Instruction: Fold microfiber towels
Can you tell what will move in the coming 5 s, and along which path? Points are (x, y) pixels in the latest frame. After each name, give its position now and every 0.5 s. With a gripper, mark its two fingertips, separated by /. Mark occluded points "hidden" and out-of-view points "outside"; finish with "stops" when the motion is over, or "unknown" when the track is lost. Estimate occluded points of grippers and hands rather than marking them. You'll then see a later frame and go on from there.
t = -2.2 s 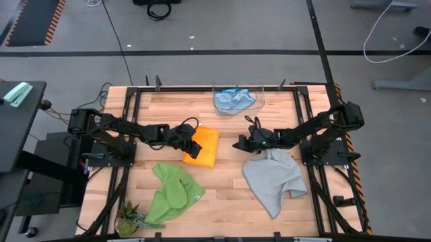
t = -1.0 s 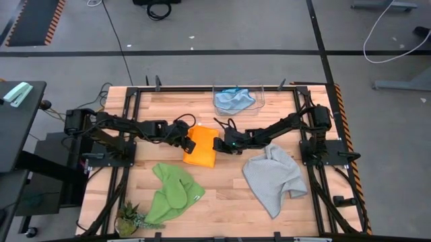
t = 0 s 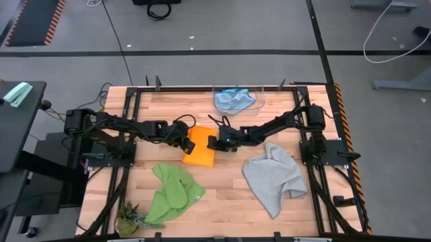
orange microfiber towel: (201, 146) (189, 147) (190, 145) (194, 143) (203, 135) (214, 120) (224, 102) (229, 93) (227, 99) (230, 99) (234, 98)
robot's left gripper: (188, 142)/(191, 144) (188, 142)/(190, 144) (186, 142)/(188, 144) (179, 135)/(181, 136) (174, 132)/(176, 133) (175, 130)/(177, 131) (175, 128)/(178, 129) (175, 124)/(178, 126) (176, 123)/(179, 124) (178, 120)/(181, 121) (177, 118)/(180, 119)
robot's right gripper: (208, 145)/(214, 146) (196, 146)/(201, 147) (201, 143)/(201, 143) (204, 142)/(204, 142) (210, 133)/(210, 133) (218, 113)/(218, 113) (230, 88)/(230, 88) (230, 86)/(230, 86) (232, 89)/(232, 89) (234, 90)/(234, 90) (242, 93)/(242, 93)

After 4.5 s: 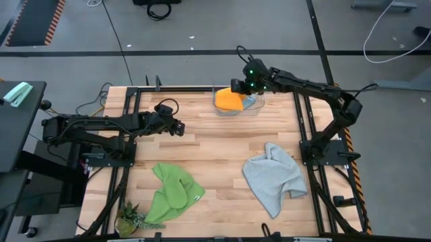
orange microfiber towel: (230, 99) (234, 98) (237, 98) (240, 97) (247, 93) stops
robot's right gripper: (234, 90)/(234, 90) (242, 93)/(242, 93) (245, 89)/(247, 89) (244, 88)/(249, 88) (253, 80)/(258, 80) (254, 84)/(259, 83) (251, 78)/(256, 77) (257, 77)/(257, 77) (256, 91)/(256, 91) (258, 83)/(258, 83) (250, 92)/(251, 92)

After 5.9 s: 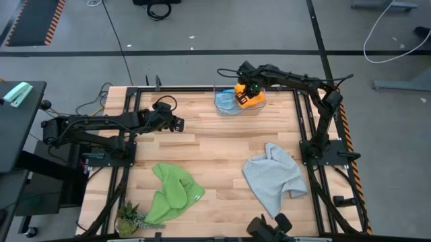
robot's left gripper: (176, 117)/(179, 118) (178, 122)/(181, 123) (181, 135)/(184, 137) (185, 156)/(188, 157) (170, 171)/(173, 171) (151, 166)/(155, 166) stops
robot's right gripper: (249, 95)/(249, 95) (240, 95)/(240, 95) (246, 111)/(246, 111) (274, 143)/(275, 143) (286, 158)/(286, 157) (285, 162)/(285, 162) (282, 167)/(282, 166) (285, 170)/(285, 169) stops

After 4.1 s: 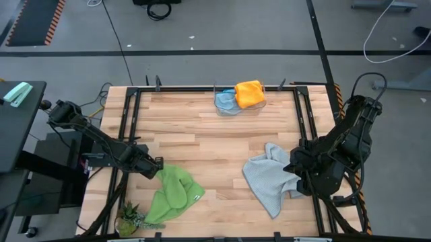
robot's left gripper: (148, 169)/(151, 168) (150, 169)/(153, 169) (150, 169)/(154, 168) (152, 170)/(155, 169) (153, 170)/(156, 170) (154, 170)/(158, 170) (155, 170)/(159, 170) (156, 170)/(160, 169) (158, 169)/(163, 169) (161, 169)/(166, 169) (164, 169)/(167, 169)

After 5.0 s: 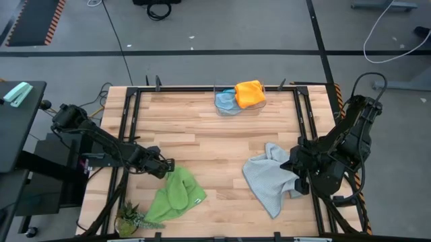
green microfiber towel: (176, 194) (177, 193) (180, 191) (190, 184) (199, 177) (207, 172) (214, 166) (226, 151) (235, 141) stops
robot's left gripper: (164, 169)/(167, 169) (171, 159)/(171, 159) (180, 159)/(180, 159) (189, 159)/(189, 159) (207, 150)/(207, 150) (226, 147)/(226, 147) (234, 140)/(234, 140) (232, 139)/(232, 139) (232, 131)/(232, 131) (233, 128)/(233, 129) (236, 125)/(236, 125)
robot's right gripper: (281, 167)/(281, 167) (273, 153)/(273, 153) (266, 134)/(267, 133) (260, 152)/(260, 151) (243, 157)/(243, 157) (234, 161)/(234, 160) (227, 153)/(228, 153) (234, 124)/(234, 123) (239, 134)/(239, 134) (231, 149)/(235, 147) (231, 142)/(238, 139)

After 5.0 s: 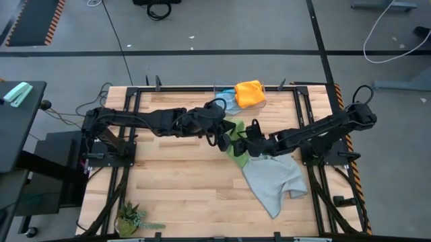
green microfiber towel: (236, 141) (236, 140) (235, 139) (234, 138) (234, 137) (234, 136) (237, 138) (240, 132) (222, 126) (216, 122) (204, 108)
robot's left gripper: (236, 125)/(236, 125) (236, 120)/(236, 120) (236, 115)/(236, 115) (236, 111)/(236, 111) (236, 109)/(236, 109) (234, 107)/(234, 107) (230, 103)/(230, 103) (210, 98)/(210, 98) (187, 95)/(187, 95) (177, 91)/(177, 91) (163, 84)/(163, 84)
robot's right gripper: (231, 142)/(238, 139) (233, 140)/(238, 138) (232, 144)/(237, 142) (232, 144)/(238, 142) (235, 144)/(240, 143) (240, 148)/(240, 148) (251, 150)/(251, 150) (261, 137)/(261, 137) (252, 131)/(252, 131) (249, 109)/(249, 109) (234, 104)/(234, 104)

